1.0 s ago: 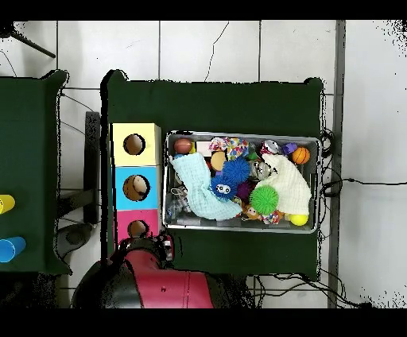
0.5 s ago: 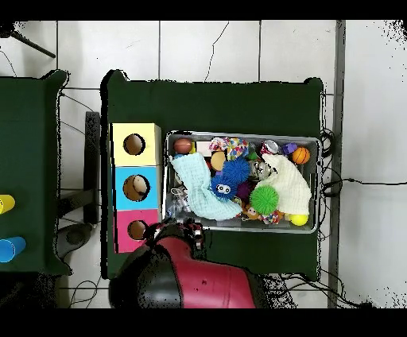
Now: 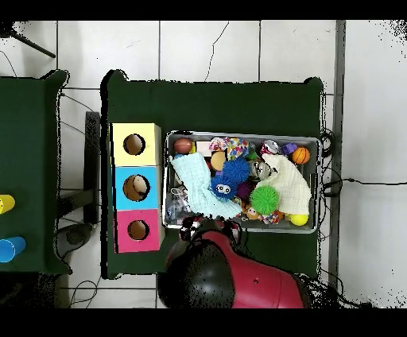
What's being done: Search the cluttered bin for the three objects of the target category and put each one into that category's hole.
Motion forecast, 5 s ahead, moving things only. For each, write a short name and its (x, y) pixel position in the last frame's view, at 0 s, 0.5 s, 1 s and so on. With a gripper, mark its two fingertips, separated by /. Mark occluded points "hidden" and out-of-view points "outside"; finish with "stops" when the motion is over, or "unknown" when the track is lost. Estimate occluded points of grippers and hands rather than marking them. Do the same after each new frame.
gripper: (208, 214)/(225, 216) (223, 209)/(238, 213) (238, 196)/(252, 199) (242, 200)/(255, 203) (241, 202)/(254, 204) (237, 201)/(250, 203) (236, 200)/(249, 201) (243, 203)/(256, 205) (255, 206)/(268, 209) (253, 214)/(266, 217) (247, 216)/(259, 219)

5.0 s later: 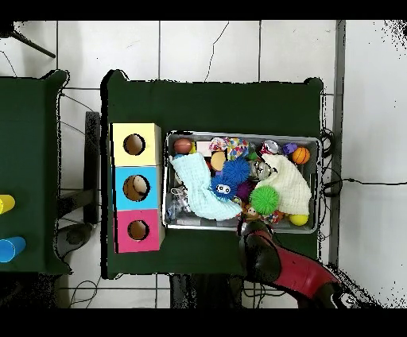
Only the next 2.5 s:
gripper: (247, 216)/(259, 219) (245, 218)/(257, 220) (242, 219)/(253, 221) (240, 218)/(251, 220) stops

